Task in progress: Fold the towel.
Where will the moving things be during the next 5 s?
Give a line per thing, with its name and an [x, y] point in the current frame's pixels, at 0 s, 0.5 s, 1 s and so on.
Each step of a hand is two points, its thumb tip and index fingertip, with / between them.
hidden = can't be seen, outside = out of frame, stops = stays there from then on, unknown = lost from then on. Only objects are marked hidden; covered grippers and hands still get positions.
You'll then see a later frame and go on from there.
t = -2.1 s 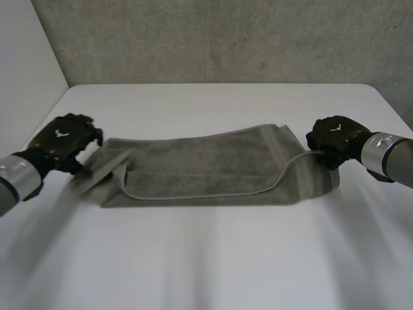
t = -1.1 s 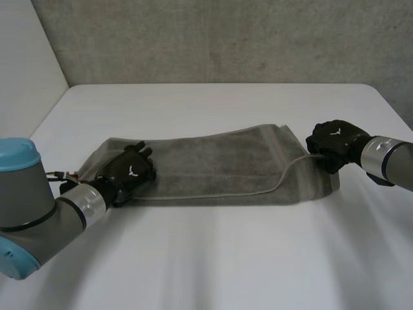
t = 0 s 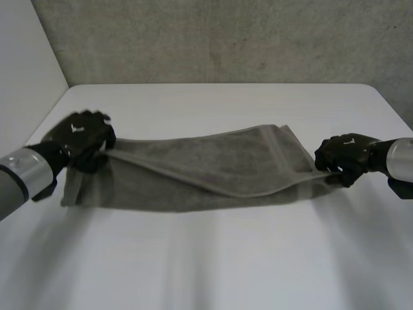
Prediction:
gray towel: [201, 170] [200, 71] [260, 60] [219, 147] [225, 159] [232, 173] [231, 171] [225, 162] [224, 154] [232, 155] [233, 157]
left hand: [104, 157]/[110, 147] [78, 37]/[85, 27] outside [128, 159]/[134, 148] [127, 182]/[135, 172] [128, 188]/[137, 178] [134, 164]/[143, 154] [134, 147]/[143, 138] [136, 139]/[146, 129] [143, 142]/[153, 131] [139, 136]/[148, 124]
right hand: [334, 178]/[320, 168] outside outside [326, 161]/[317, 147] [352, 161]/[342, 147] [359, 167]/[347, 155] [334, 138]/[323, 126] [328, 135]/[320, 120] [333, 123]/[327, 106] [344, 109]/[339, 91] [354, 113]/[347, 92]

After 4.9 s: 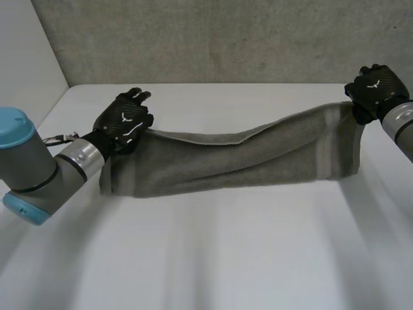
gray towel: [234, 157] [231, 159] [228, 160] [226, 161] [226, 161] [225, 162] [237, 164] [287, 173] [266, 175] [254, 176] [264, 175]
left hand: [140, 137]/[149, 127] [135, 134]/[144, 114] [130, 131]/[138, 102] [125, 137]/[133, 101] [118, 180]/[125, 145] [110, 186]/[118, 155] [98, 185]/[100, 145] [89, 176]/[93, 134] [110, 161]/[113, 117] [161, 154]/[163, 105] [204, 162]/[208, 114]
right hand: [355, 113]/[348, 94] [350, 115]/[342, 83] [345, 117]/[336, 72] [343, 127]/[332, 76] [350, 174]/[335, 137] [345, 177]/[333, 149] [347, 170]/[338, 154] outside outside [259, 182]/[240, 145] [327, 194]/[310, 145]

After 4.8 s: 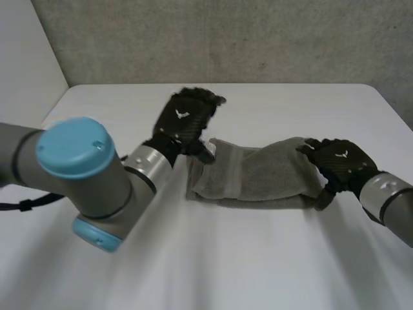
gray towel: [255, 175] [277, 174] [274, 176] [254, 179] [252, 180] [252, 180] [252, 180] [259, 178] [290, 174] [308, 185] [309, 186]
left hand: [210, 161]/[214, 112] [194, 165]/[199, 117] [184, 167]/[189, 119] [184, 167]/[189, 118] [185, 169]/[191, 120] [182, 170]/[187, 122] [178, 173]/[183, 125] [175, 176]/[180, 129] [171, 176]/[175, 129] [188, 181]/[194, 133] [252, 198]/[267, 151]
right hand: [318, 207]/[298, 149] [340, 173]/[328, 137] [300, 169]/[288, 146] [253, 192]/[231, 161] [258, 199]/[236, 164] [247, 198]/[226, 164] [232, 197]/[211, 168] [242, 189]/[225, 167] [331, 159]/[320, 134] [372, 183]/[367, 157] [368, 189]/[362, 161]

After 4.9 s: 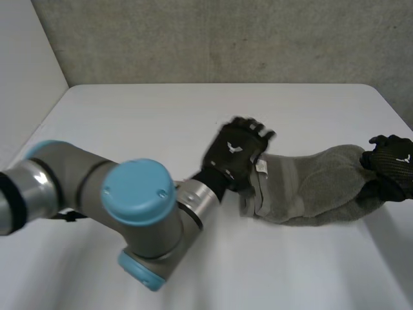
gray towel: [308, 186] [310, 189] [312, 190] [312, 190] [312, 190] [282, 192] [257, 195] [249, 199] [247, 200] [242, 198] [235, 195]
left hand: [251, 193]/[265, 146] [256, 225]/[277, 180] [254, 201]/[266, 184] [258, 205]/[270, 190] [260, 207]/[272, 194] [221, 201]/[233, 187] [191, 206]/[203, 192] [173, 216]/[191, 186] [197, 237]/[225, 200] [211, 246]/[244, 210] [206, 242]/[239, 205]
right hand: [367, 187]/[363, 162] [372, 196]/[358, 157] [372, 209]/[352, 145] [373, 209]/[353, 145] [373, 209]/[353, 145] [371, 210]/[351, 146] [350, 222]/[335, 156] [319, 227]/[312, 166] [309, 224]/[308, 185] [296, 211]/[293, 185] [272, 195]/[264, 171]

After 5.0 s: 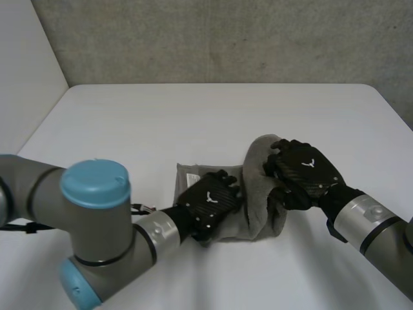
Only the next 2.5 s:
gray towel: [235, 195] [227, 196] [220, 198] [217, 198] stops
left hand: [206, 243]/[240, 206] [187, 211]/[208, 169] [167, 179]/[176, 133] [181, 176]/[181, 131] [202, 203]/[200, 165] [196, 210]/[197, 170]
right hand: [274, 194]/[266, 171] [245, 217]/[226, 175] [216, 240]/[187, 179] [233, 225]/[209, 158] [251, 213]/[237, 156] [246, 218]/[235, 166]

